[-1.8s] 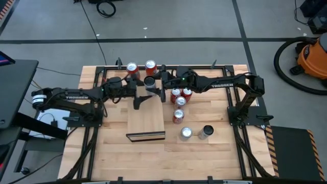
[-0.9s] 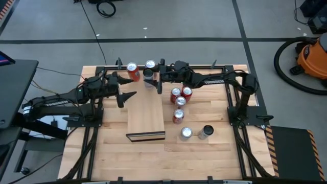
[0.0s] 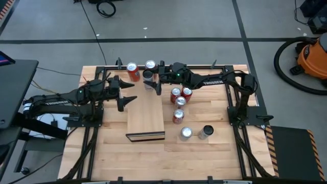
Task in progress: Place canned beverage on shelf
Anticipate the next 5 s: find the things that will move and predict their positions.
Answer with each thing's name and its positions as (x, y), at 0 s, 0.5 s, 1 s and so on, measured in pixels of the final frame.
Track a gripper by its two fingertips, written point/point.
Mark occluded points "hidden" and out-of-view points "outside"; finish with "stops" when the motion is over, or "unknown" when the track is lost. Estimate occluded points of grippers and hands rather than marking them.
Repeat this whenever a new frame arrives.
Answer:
robot's left gripper: (135, 85)/(137, 97) (134, 85)/(137, 96) (137, 86)/(140, 98) (140, 88)/(142, 100) (141, 92)/(141, 104) stops
robot's right gripper: (144, 82)/(146, 71) (146, 80)/(148, 69) (153, 80)/(154, 68) (171, 102)/(173, 91) (189, 125)/(193, 114) (201, 131)/(207, 121) (209, 129)/(214, 119) (212, 128)/(218, 118) (215, 133)/(221, 123) (216, 134)/(221, 124) (206, 134)/(208, 123)

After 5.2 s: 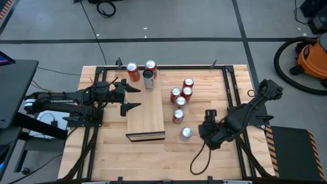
robot's right gripper: (204, 135)/(203, 124) (208, 138)/(206, 124) (210, 136)/(208, 123) (207, 135)/(211, 123) (211, 135)/(208, 125) (207, 134)/(213, 126) (206, 133)/(211, 120) (212, 136)/(210, 122) (214, 135)/(209, 123) (212, 134)/(211, 124) (207, 133)/(212, 123)

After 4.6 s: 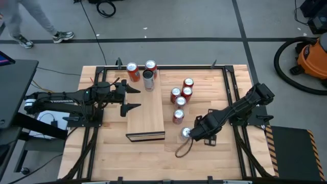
silver can with black top: hidden hidden (214, 128) (214, 128) hidden hidden hidden (218, 120) hidden hidden hidden
robot's right gripper: (210, 134)/(212, 124) (207, 132)/(212, 122) (209, 129)/(214, 117) (206, 121)/(211, 109) (212, 132)/(213, 120) (215, 134)/(212, 122) (215, 126)/(214, 115) (209, 118)/(212, 109) (212, 116)/(214, 107) (215, 124)/(218, 110) (220, 126)/(224, 114)

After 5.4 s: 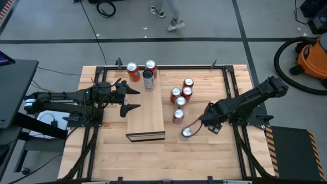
silver can with black top: hidden hidden (198, 114) (196, 112) (196, 110) (196, 108) (188, 104) (175, 105) (168, 103) (165, 99) (165, 98)
robot's left gripper: (140, 94)/(141, 106) (140, 93)/(141, 105) (140, 93)/(141, 105) (140, 93)/(141, 105) (141, 93)/(141, 105) (141, 94)/(141, 106) (145, 98)/(143, 110) (150, 97)/(151, 110) (157, 96)/(158, 111) (165, 91)/(168, 106) (168, 90)/(171, 102)
robot's right gripper: (216, 123)/(221, 116) (204, 118)/(212, 112) (199, 116)/(206, 108) (200, 120)/(207, 111) (202, 121)/(206, 114) (202, 118)/(207, 112) (190, 114)/(195, 106) (172, 113)/(176, 102) (164, 109)/(169, 98) (160, 104)/(166, 95) (160, 103)/(166, 94)

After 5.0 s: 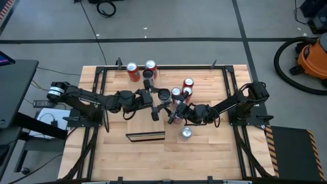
silver can with black top: (165, 98) (150, 101) (142, 102) (142, 101) (143, 101) (141, 102) (140, 102) (139, 98) (140, 94) stops
robot's left gripper: (168, 90)/(171, 102) (159, 89)/(160, 100) (143, 101)/(141, 112) (148, 95)/(147, 106) (147, 96)/(147, 106) (147, 94)/(147, 107) (144, 90)/(143, 105) (135, 87)/(137, 102) (129, 80)/(134, 93) (134, 94)/(136, 107) (139, 104)/(140, 116)
robot's right gripper: (160, 103)/(166, 94) (161, 108)/(167, 95) (165, 117)/(165, 103) (161, 111)/(162, 99) (161, 112)/(161, 100) (161, 113)/(161, 100) (161, 114)/(161, 101) (161, 114)/(161, 101) (161, 114)/(161, 101) (161, 114)/(161, 102) (159, 112)/(159, 100)

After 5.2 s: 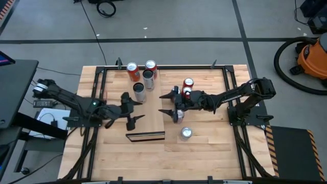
silver can with black top: (140, 93) (140, 93) (139, 89) (137, 86) (136, 84) (136, 83) stops
robot's left gripper: (142, 104)/(145, 115) (146, 100)/(150, 110) (145, 97)/(150, 105) (142, 94)/(147, 101) (141, 91)/(145, 99) (141, 97)/(145, 105) (136, 91)/(141, 99) (138, 93)/(143, 100) (138, 88)/(143, 95) (142, 98)/(145, 106) (145, 99)/(147, 107)

